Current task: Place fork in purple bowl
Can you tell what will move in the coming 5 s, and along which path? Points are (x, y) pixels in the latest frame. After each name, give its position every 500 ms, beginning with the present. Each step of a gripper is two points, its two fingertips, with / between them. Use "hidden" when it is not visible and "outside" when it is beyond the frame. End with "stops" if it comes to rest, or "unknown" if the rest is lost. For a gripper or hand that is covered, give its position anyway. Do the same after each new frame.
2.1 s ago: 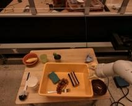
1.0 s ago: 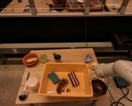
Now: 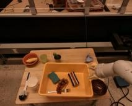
robot's right gripper: (87, 77)/(89, 66) (85, 77)/(84, 65) (86, 76)/(83, 65) (84, 75)/(78, 66) (83, 74)/(77, 66) (83, 72)/(76, 67) (83, 72)/(75, 70) (75, 76)/(66, 74) (72, 81)/(63, 80) (71, 84)/(62, 83) (71, 84)/(62, 83)

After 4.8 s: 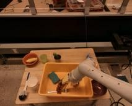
robot's right gripper: (71, 84)/(62, 83) (71, 85)/(62, 83) (72, 86)/(63, 85) (71, 88)/(62, 86) (71, 89)/(62, 87) stops

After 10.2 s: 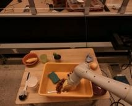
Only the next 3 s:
metal fork: (59, 91) (59, 91) (58, 91) (57, 91) (57, 92) (62, 92) (66, 92)
robot's right gripper: (71, 89)/(62, 87) (72, 88)/(62, 87) (69, 88)/(64, 87) (66, 88)/(65, 88) (67, 88)/(66, 88) (71, 88)/(70, 87) (72, 87)/(71, 87)

